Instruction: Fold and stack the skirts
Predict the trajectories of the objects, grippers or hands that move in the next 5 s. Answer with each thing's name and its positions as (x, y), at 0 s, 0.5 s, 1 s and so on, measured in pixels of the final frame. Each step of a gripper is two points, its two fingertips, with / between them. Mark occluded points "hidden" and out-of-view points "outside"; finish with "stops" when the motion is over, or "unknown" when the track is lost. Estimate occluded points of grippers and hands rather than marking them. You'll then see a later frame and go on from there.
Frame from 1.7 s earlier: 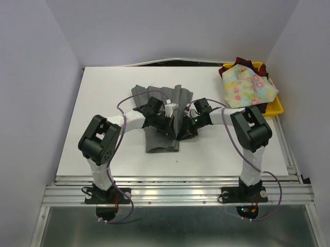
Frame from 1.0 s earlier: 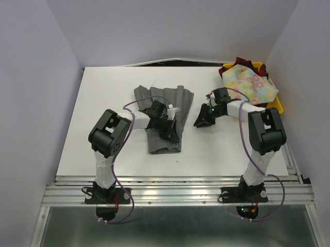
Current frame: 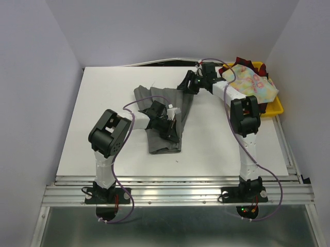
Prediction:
robot's left gripper: (179, 142)/(179, 142) (179, 142)/(179, 142) (179, 142)/(179, 142) (180, 141)/(180, 141) (180, 141)/(180, 141) (172, 140)/(179, 146) (162, 135)/(162, 136) (157, 148)/(157, 148) (155, 125)/(160, 132) (146, 133)/(149, 145) (157, 130)/(158, 144)
robot's right gripper: (177, 88)/(183, 92) (172, 90)/(180, 93) (172, 92)/(172, 92) (184, 83)/(184, 83) (190, 94)/(191, 94) (183, 82)/(195, 82) (160, 101)/(167, 100) (162, 122)/(169, 122) (166, 113)/(174, 112) (181, 146)/(193, 150) (175, 143)/(181, 147)

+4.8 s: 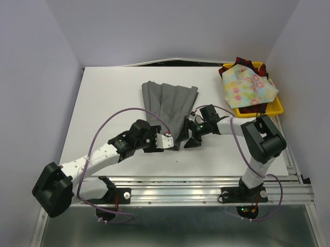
gray pleated skirt: (168, 113) (167, 111) (167, 110) (167, 108) (171, 107) (171, 116) (171, 128) (171, 140) (168, 145) stops
robot's left gripper: (155, 131)/(157, 143) (158, 133)/(158, 148) (158, 135)/(159, 149) (159, 135)/(160, 146) (159, 135)/(159, 135) (159, 147)/(159, 147) (161, 152)/(161, 152) (165, 148)/(165, 148) (163, 135)/(163, 135) (164, 130)/(164, 130) (163, 132)/(163, 132)
robot's right gripper: (176, 142)/(184, 147) (176, 145)/(177, 145) (174, 140)/(174, 140) (174, 133)/(174, 133) (177, 131)/(179, 136) (184, 91)/(191, 92) (174, 108)/(181, 105) (167, 127)/(169, 125) (162, 138)/(164, 136) (162, 136)/(165, 134) (171, 108)/(173, 107)

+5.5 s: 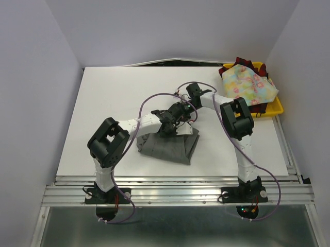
gray pleated skirt: (169, 144) (169, 141) (169, 139) (169, 139) (164, 131) (156, 121) (155, 119) (147, 109) (111, 95) (104, 92) (104, 91)
robot's left gripper: (164, 131)/(164, 131) (166, 122)/(166, 126) (158, 90)/(165, 100) (159, 139)/(163, 141) (156, 125)/(160, 125) (143, 87)/(159, 96) (147, 121)/(162, 125) (139, 112)/(153, 114) (104, 98)/(118, 102) (96, 90)/(109, 95) (75, 27)/(99, 35)
robot's right gripper: (172, 126)/(172, 126) (173, 118)/(174, 118) (191, 89)/(193, 89) (172, 139)/(174, 140) (171, 131)/(173, 131) (174, 105)/(185, 101) (209, 111)/(224, 110) (210, 111)/(225, 110) (208, 111)/(223, 110) (209, 108)/(224, 107) (218, 94)/(235, 92)

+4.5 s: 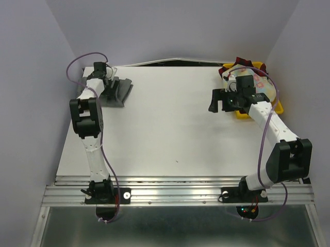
pastel floral skirt: (247, 87) (247, 87) (246, 87) (245, 87) (246, 85) (255, 81) (211, 88) (176, 137) (173, 140) (173, 139) (176, 131)
robot's left gripper: (96, 91)/(110, 96) (73, 27)/(97, 35) (116, 110)/(131, 117) (112, 107)/(129, 114) (112, 107)/(129, 114) (111, 102)/(127, 108) (111, 100)/(125, 106) (122, 117)/(133, 129) (135, 132)/(141, 141) (140, 142)/(143, 146) (145, 128)/(146, 129)
robot's right gripper: (209, 109)/(224, 108) (217, 94)/(234, 92) (227, 100)/(246, 97) (240, 101)/(257, 99) (254, 96)/(255, 96) (262, 68)/(262, 68) (221, 77)/(221, 77) (194, 135)/(202, 128) (200, 141)/(207, 138) (199, 147)/(201, 147) (201, 114)/(209, 113)

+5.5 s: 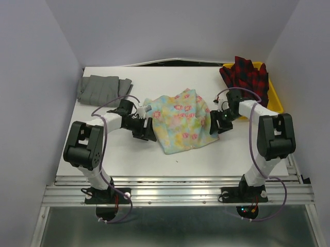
pastel floral skirt: (182, 121) (182, 120) (181, 121) (179, 120) (179, 120) (181, 121) (181, 119) (181, 119) (181, 118) (172, 119) (178, 125)
robot's left gripper: (149, 139)/(157, 140) (158, 129)/(158, 129) (141, 117)/(146, 127) (159, 138)/(153, 149) (164, 145)/(163, 146) (164, 134)/(164, 135) (166, 138)/(159, 152) (173, 142)/(170, 146) (170, 139)/(170, 139) (157, 120)/(157, 120) (151, 124)/(151, 140)
robot's right gripper: (209, 134)/(217, 133) (210, 135)/(210, 135) (207, 131)/(207, 131) (206, 131)/(206, 131) (206, 130)/(206, 130) (210, 125)/(211, 125) (208, 127)/(208, 127) (208, 128)/(208, 128) (210, 128)/(210, 128) (209, 125)/(209, 125) (211, 135)/(211, 135)

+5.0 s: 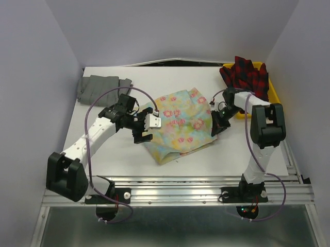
robot's left gripper: (151, 124)/(151, 140) (156, 148)/(152, 162) (152, 144)/(152, 146) (145, 141)/(145, 144) (141, 106)/(145, 113) (141, 104)/(148, 108) (139, 109)/(145, 112) (138, 109)/(142, 111) (136, 106)/(144, 110) (139, 129)/(145, 133) (145, 103)/(152, 107)
robot's right gripper: (212, 136)/(212, 136) (217, 141)/(217, 141) (218, 127)/(227, 125) (222, 130)/(229, 128) (214, 95)/(219, 95) (208, 93)/(214, 92) (211, 95)/(211, 95) (219, 96)/(220, 96) (211, 94)/(220, 92) (206, 112)/(210, 110) (206, 135)/(210, 132)

